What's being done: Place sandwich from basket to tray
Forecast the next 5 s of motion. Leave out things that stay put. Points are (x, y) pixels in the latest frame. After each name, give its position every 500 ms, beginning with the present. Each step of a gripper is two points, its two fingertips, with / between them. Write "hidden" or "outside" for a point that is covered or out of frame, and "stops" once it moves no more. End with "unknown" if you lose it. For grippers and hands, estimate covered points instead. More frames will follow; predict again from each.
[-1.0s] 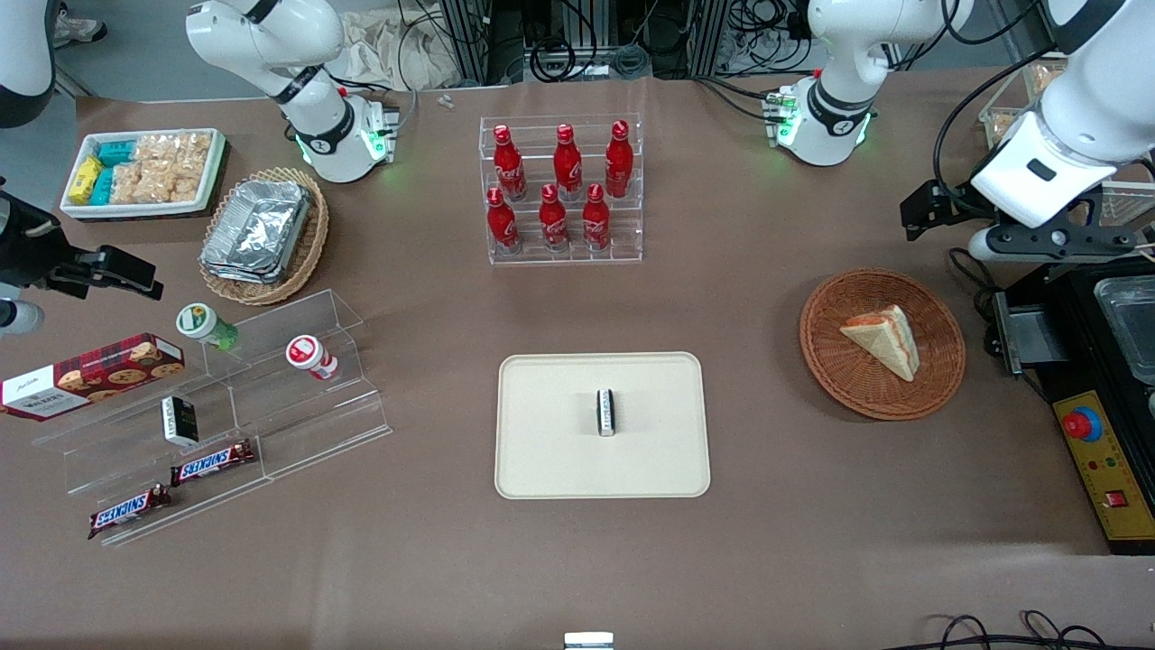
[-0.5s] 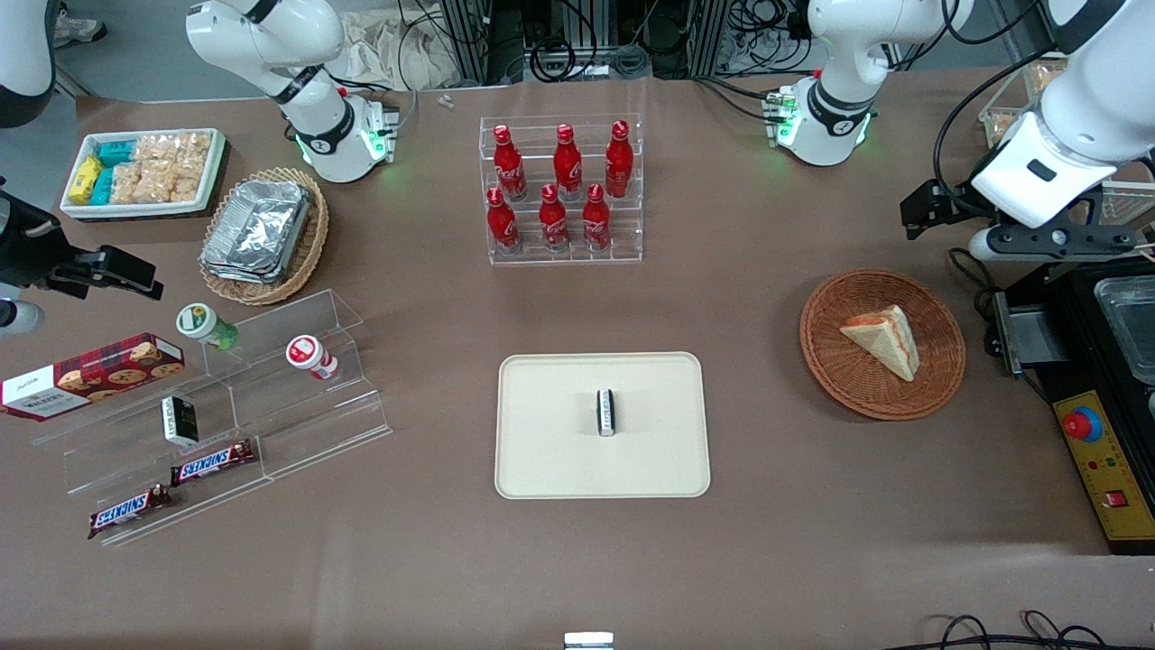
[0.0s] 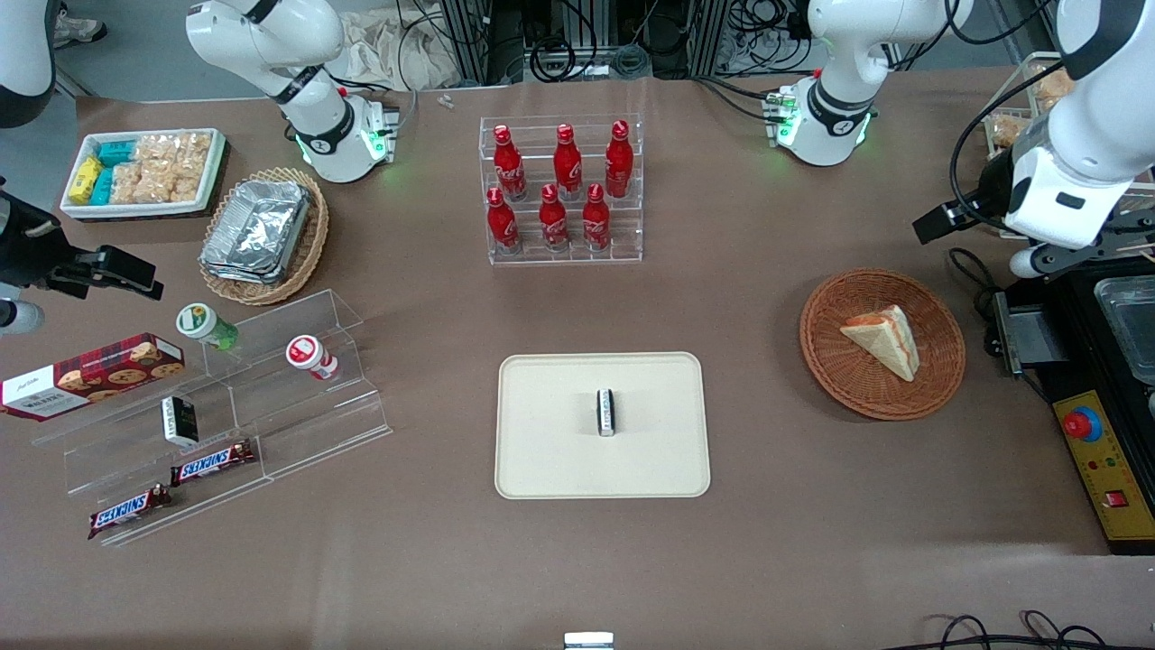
triangular sandwich: (884, 341) (884, 341) (884, 341) (884, 341) (891, 343) (875, 345) (803, 349) (712, 377) (691, 412) (683, 419) (682, 419)
gripper: (921, 241)/(984, 215) (937, 251)/(978, 215) (898, 303)/(927, 267) (872, 329)/(901, 295) (874, 331)/(891, 312) (895, 322)/(903, 315) (780, 318)/(790, 316) (704, 345)/(714, 345) (688, 386)/(698, 387) (676, 397)/(686, 396) (663, 397)/(699, 395)

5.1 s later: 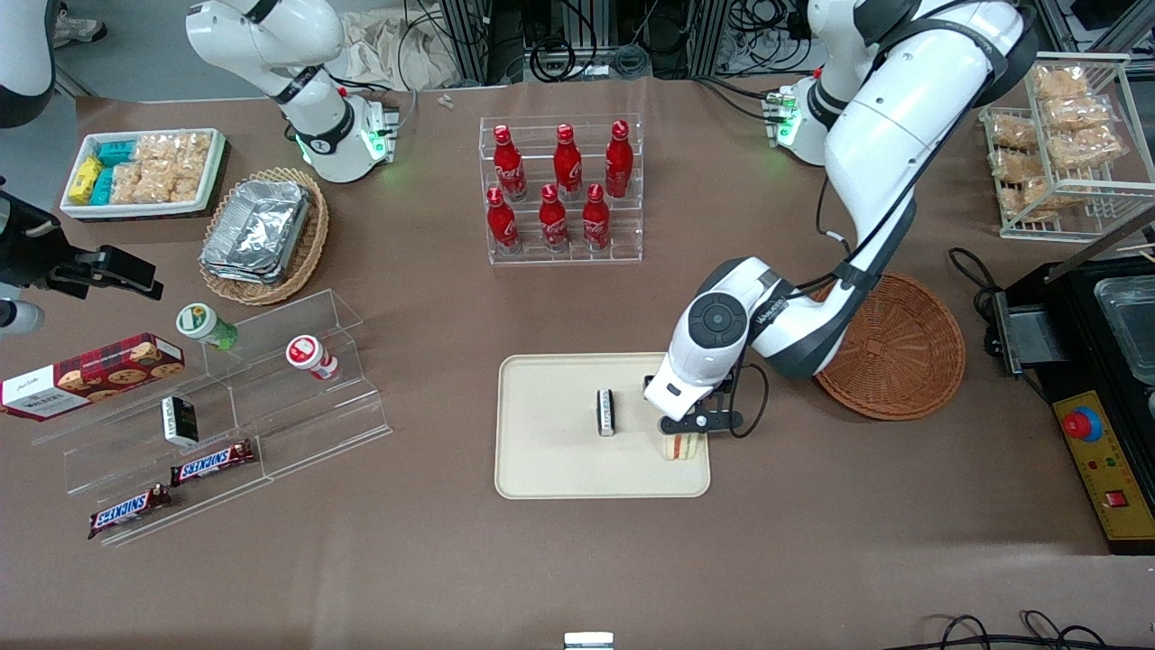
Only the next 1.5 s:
gripper: (659, 399)/(702, 396) (673, 364)/(729, 356) (820, 294)/(887, 288) (933, 249)/(1004, 244)

